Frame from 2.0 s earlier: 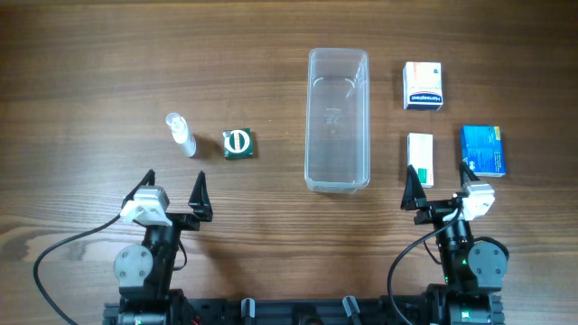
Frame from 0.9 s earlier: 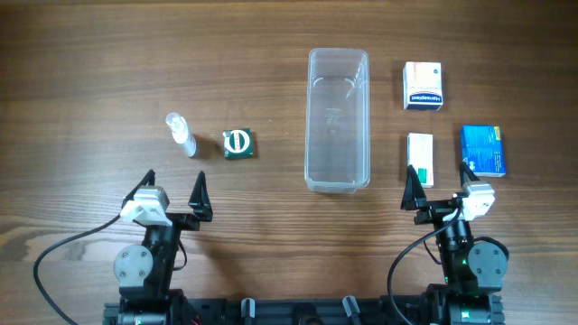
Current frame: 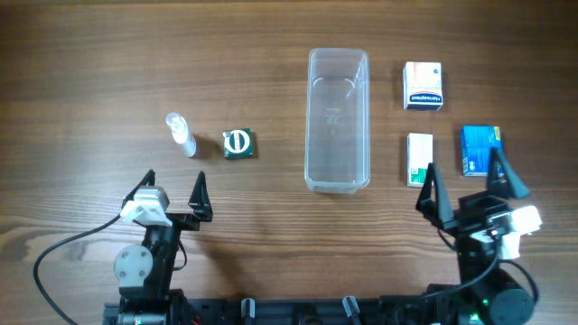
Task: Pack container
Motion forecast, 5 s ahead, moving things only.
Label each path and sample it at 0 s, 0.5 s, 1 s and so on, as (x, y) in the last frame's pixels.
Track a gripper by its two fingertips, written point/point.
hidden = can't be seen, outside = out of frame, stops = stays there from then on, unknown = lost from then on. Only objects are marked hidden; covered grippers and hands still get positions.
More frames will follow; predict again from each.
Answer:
white Hansaplast box: (423, 86) (423, 86) (423, 86) (423, 86) (423, 86) (423, 86) (424, 84) (426, 78) (420, 71) (377, 60) (346, 71)
robot's right gripper: (437, 161)/(495, 145) (433, 24)/(490, 13) (398, 57)/(438, 56) (406, 75)/(446, 76) (404, 84)/(443, 84) (405, 86)/(444, 86) (404, 90)/(441, 90) (408, 88)/(437, 89) (414, 65)/(446, 69) (348, 61)/(384, 64) (325, 71)/(358, 74)

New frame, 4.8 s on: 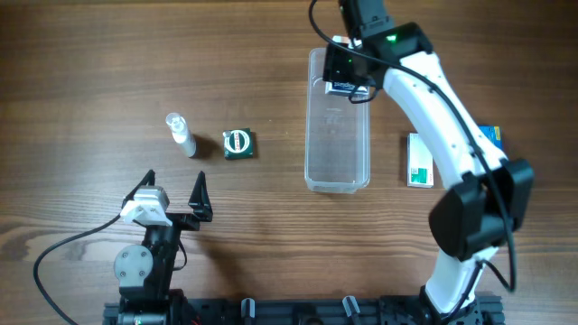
white Hansaplast box: (350, 67) (342, 77) (334, 88) (331, 92) stops
blue box: (482, 151) (482, 151) (482, 151) (482, 151) (482, 151) (482, 151) (483, 145) (484, 140) (473, 111) (386, 62) (348, 70)
robot's right gripper: (330, 68)/(364, 71) (321, 80)/(354, 84) (319, 80)/(353, 84) (380, 59)/(429, 66) (487, 110)/(536, 116) (467, 136)/(510, 139) (458, 148)/(498, 152) (466, 149)/(497, 153) (455, 106)/(488, 110) (353, 56)/(387, 58) (327, 70)/(358, 76)

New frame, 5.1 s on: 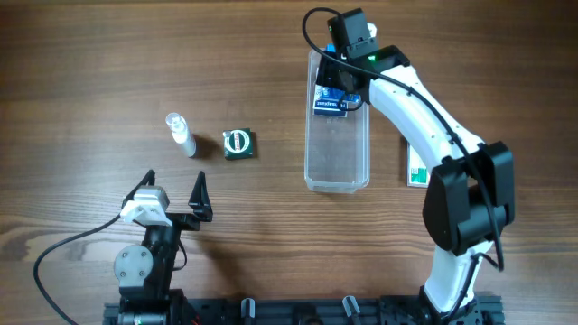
blue box: (343, 74) (339, 80) (335, 87) stops
robot's right gripper: (326, 71)/(357, 77) (322, 70)/(356, 77) (327, 72)/(347, 77) (353, 101)/(354, 101) (341, 115)/(341, 115) (335, 112)/(336, 112) (333, 111)/(334, 111) (329, 115)/(331, 115) (371, 100)/(407, 96) (404, 142)/(450, 137) (400, 146)/(443, 143)

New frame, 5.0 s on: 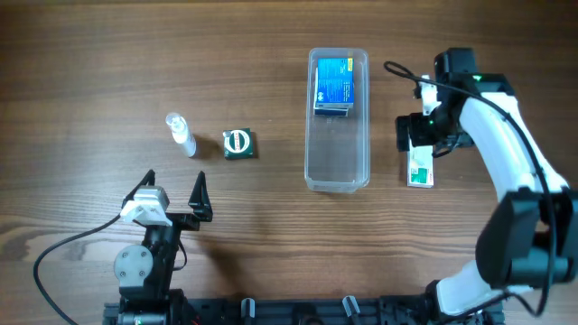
narrow white and green box: (420, 160) (420, 160) (418, 161) (417, 162) (418, 159) (393, 126) (361, 86) (339, 64) (333, 72) (330, 77) (330, 77)
robot's right gripper: (400, 146)/(443, 143) (394, 162)/(434, 159) (402, 159)/(429, 159) (407, 158)/(429, 158) (410, 157)/(427, 157) (408, 84)/(426, 85) (338, 49)/(356, 47) (331, 58)/(350, 58) (329, 56)/(351, 56) (332, 55)/(346, 55) (329, 63)/(330, 63)

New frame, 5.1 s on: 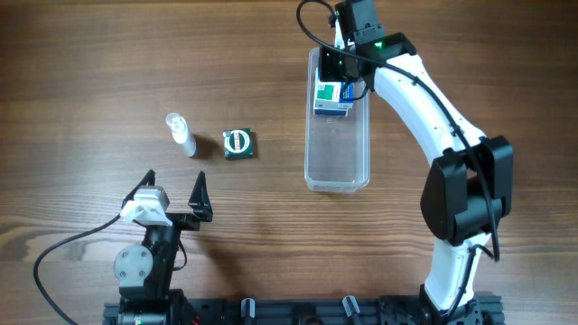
robot's left gripper: (154, 172)/(201, 174) (154, 172)/(201, 174) (154, 172)/(201, 174) (154, 172)/(201, 174) (154, 172)/(201, 174) (154, 172)/(201, 174) (154, 172)/(201, 174) (171, 163)/(218, 179) (191, 119)/(235, 153) (237, 98)/(283, 114) (227, 121)/(271, 120)
robot's right gripper: (329, 67)/(329, 67) (329, 74)/(330, 74) (332, 75)/(334, 75) (340, 30)/(374, 31) (480, 39)/(518, 72) (485, 49)/(517, 85) (499, 68)/(526, 106) stops

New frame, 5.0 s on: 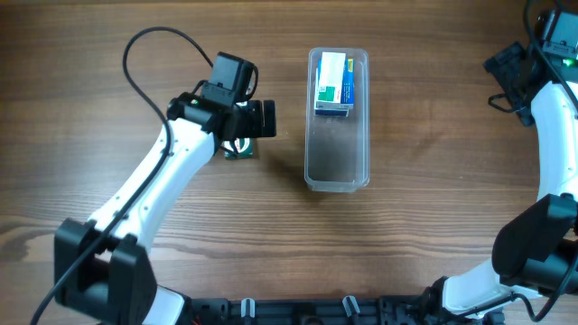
small dark green box: (238, 144) (238, 144) (238, 144) (238, 144) (238, 144) (238, 144) (238, 144) (238, 144) (238, 144) (238, 144) (241, 116)
robot's left gripper: (227, 121)/(271, 120) (226, 136)/(268, 129) (224, 150)/(265, 141) (218, 144)/(259, 140) (217, 146)/(258, 145) (221, 148)/(262, 146) (223, 150)/(262, 148) (223, 150)/(260, 149) (228, 149)/(255, 148) (229, 148)/(254, 147) (242, 117)/(269, 117)

